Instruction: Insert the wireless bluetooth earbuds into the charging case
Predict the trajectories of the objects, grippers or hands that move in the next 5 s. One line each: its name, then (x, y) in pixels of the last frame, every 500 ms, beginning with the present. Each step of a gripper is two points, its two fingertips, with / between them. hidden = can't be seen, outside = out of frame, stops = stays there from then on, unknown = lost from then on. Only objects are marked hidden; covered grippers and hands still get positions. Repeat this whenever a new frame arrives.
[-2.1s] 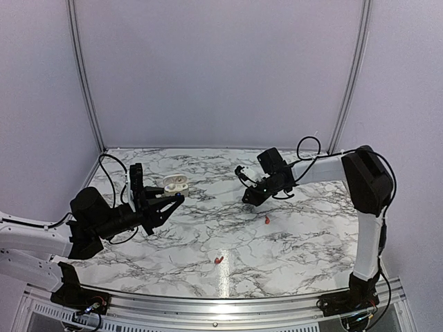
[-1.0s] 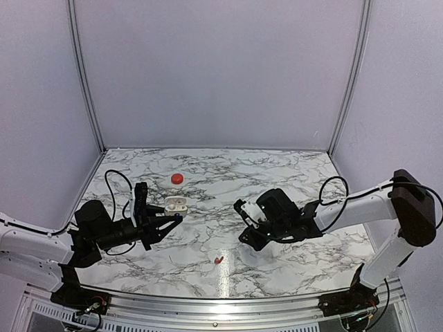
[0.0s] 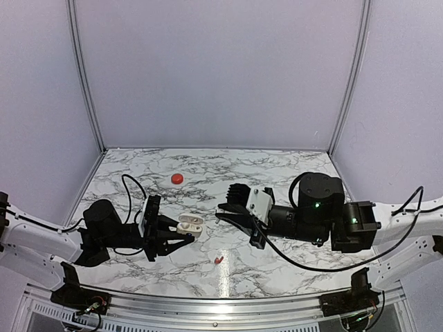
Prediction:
white charging case: (190, 225) (194, 220) (194, 219) (195, 218) (196, 217) (197, 219) (197, 220) (197, 220) (196, 217) stops
white earbud: (219, 214) (208, 221) hidden hidden hidden (204, 213) (203, 216) stops
robot's left gripper: (193, 230)/(193, 237) (197, 226)/(197, 232) (198, 226)/(198, 232) (199, 225)/(200, 231) (201, 224)/(201, 229) (202, 226)/(202, 232) (201, 227)/(201, 233) (201, 229)/(201, 235) (200, 223)/(200, 229) (199, 221)/(200, 227) (198, 220)/(198, 227)
robot's right gripper: (217, 214)/(219, 207) (209, 216)/(211, 210) (207, 211)/(209, 205) (205, 214)/(208, 208) (206, 213)/(208, 208) (205, 218)/(206, 212) (204, 220)/(205, 214) (203, 223)/(205, 216) (200, 227)/(203, 215) (200, 230)/(207, 205) (210, 204)/(222, 175)

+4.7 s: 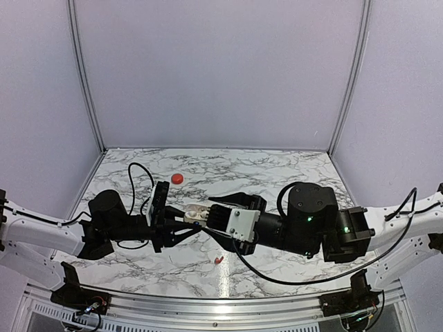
robot's right gripper: (203, 226)/(211, 198) (206, 209)/(218, 180) (200, 220)/(211, 193) (201, 217)/(212, 192) (198, 227)/(206, 200) (205, 213)/(212, 189) (201, 213)/(208, 190) (201, 210)/(210, 189) (200, 210)/(210, 190) (203, 210)/(212, 188) (207, 219)/(210, 193)

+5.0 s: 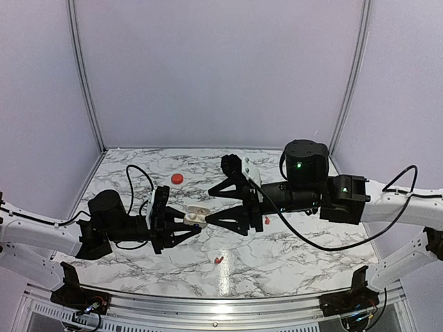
white charging case: (197, 216) (196, 216) (194, 207) (189, 190) hidden hidden (139, 205) stops
robot's left gripper: (199, 222)/(200, 229) (199, 220)/(199, 227) (198, 215)/(199, 222) (185, 190)/(188, 192) (146, 190)/(150, 188) (139, 204)/(144, 202) (139, 210)/(145, 207) (122, 198)/(139, 193) (151, 179)/(166, 179) (164, 180)/(177, 183) (170, 180)/(180, 183)
robot's right gripper: (207, 219)/(210, 193) (202, 228)/(203, 203) (202, 231)/(202, 208) (218, 214)/(229, 179) (227, 194)/(250, 168) (225, 199)/(247, 173) (225, 200)/(246, 174) (227, 198)/(248, 173) (239, 187)/(257, 169) (244, 186)/(262, 170) (246, 184)/(263, 169)

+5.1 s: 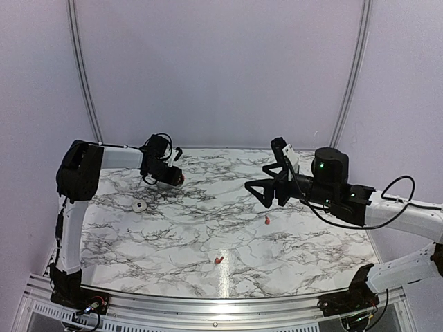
red round charging case: (179, 179) hidden hidden (198, 192) (203, 198) (204, 198) (206, 198) (207, 195) (210, 195) (214, 205) (217, 225)
robot's left gripper: (171, 179)/(181, 182) (172, 177)/(184, 182) (172, 184)/(182, 188) (191, 184)/(200, 195) (196, 191)/(207, 208) (196, 190)/(207, 206) (200, 191)/(212, 206) (199, 187)/(212, 202) (196, 184)/(215, 207) (195, 203)/(206, 240) (206, 214)/(208, 250)
robot's right gripper: (246, 184)/(263, 169) (246, 186)/(262, 171) (245, 187)/(262, 171) (241, 190)/(253, 178) (234, 189)/(240, 183) (221, 199)/(226, 193) (211, 201)/(215, 196) (207, 198)/(210, 194) (207, 195)/(209, 193) (217, 203)/(218, 201) (218, 229)/(218, 226)

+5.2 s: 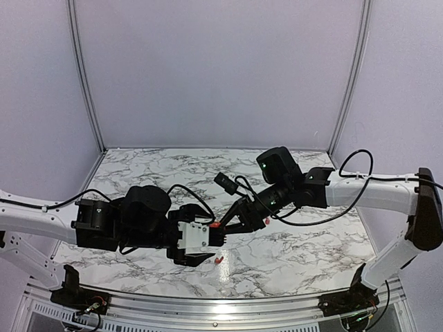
red round charging case: (217, 230) (218, 237) hidden hidden (218, 195) (216, 193) (216, 190) (217, 198) (217, 211) (212, 218) (208, 220)
robot's left gripper: (212, 219)/(212, 253) (219, 227)/(214, 255) (217, 229)/(214, 248) (214, 195)/(221, 214) (210, 184)/(220, 201) (209, 182)/(220, 199) (201, 177)/(222, 210) (184, 177)/(205, 208) (204, 209)/(209, 232) (210, 221)/(211, 234) (210, 219)/(211, 226)
robot's right gripper: (217, 232)/(218, 229) (217, 240)/(217, 237) (218, 241)/(217, 236) (225, 206)/(225, 202) (221, 194)/(221, 192) (219, 195)/(219, 193) (219, 193)/(219, 192) (227, 193)/(227, 190) (222, 218)/(221, 213) (218, 223)/(218, 218) (218, 224)/(217, 219)

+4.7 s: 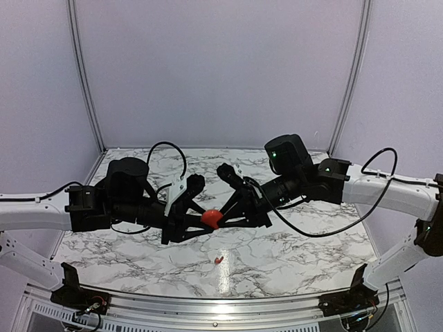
red round charging case: (212, 219) (205, 221) (198, 216) (194, 206) (195, 204) (195, 203) (199, 212) (200, 215) stops
robot's left gripper: (210, 218)/(212, 229) (206, 221)/(207, 227) (195, 212)/(196, 219) (193, 203)/(194, 211) (194, 203)/(195, 210) (193, 199)/(195, 210) (193, 210)/(196, 225) (199, 215)/(202, 229) (200, 221)/(201, 227) stops
robot's right gripper: (218, 224)/(217, 219) (218, 224)/(216, 216) (217, 200)/(216, 187) (210, 210)/(208, 196) (203, 211)/(201, 201) (203, 208)/(202, 202) (207, 216)/(206, 210) (207, 219)/(206, 214) (207, 220)/(207, 215) (206, 216)/(206, 206) (213, 193)/(217, 182)

